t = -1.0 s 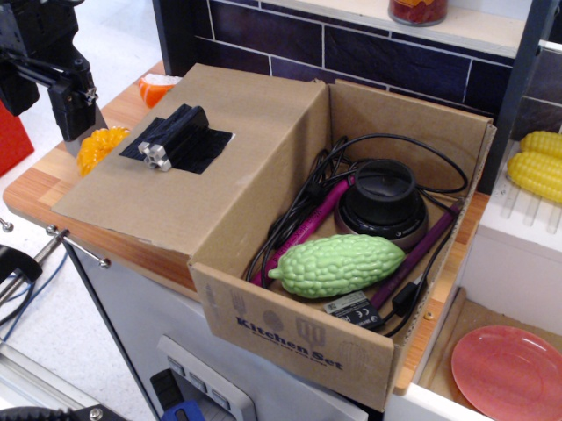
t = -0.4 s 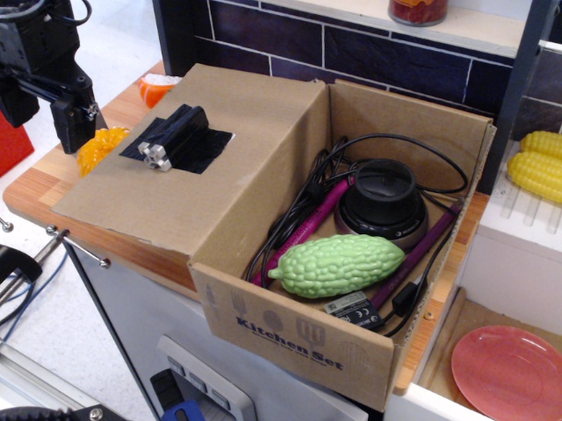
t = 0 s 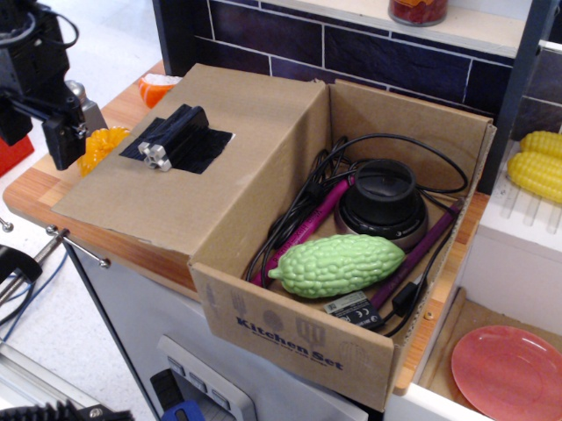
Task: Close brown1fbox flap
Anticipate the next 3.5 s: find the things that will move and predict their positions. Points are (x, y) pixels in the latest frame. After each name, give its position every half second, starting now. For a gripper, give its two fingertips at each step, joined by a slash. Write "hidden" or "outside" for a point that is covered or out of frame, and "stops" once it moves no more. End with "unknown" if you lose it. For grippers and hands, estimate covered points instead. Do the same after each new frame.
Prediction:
brown cardboard box flap: (190, 156) (190, 156) (190, 156) (191, 146) (193, 129) (195, 112) (242, 108) (288, 107)
black robot gripper: (15, 142)/(68, 167) (30, 165)/(75, 178) (50, 179)/(88, 175) (56, 156)/(96, 147) (51, 114)/(98, 112) (46, 72)/(99, 77) (133, 42)/(207, 51) (221, 19)/(314, 32)

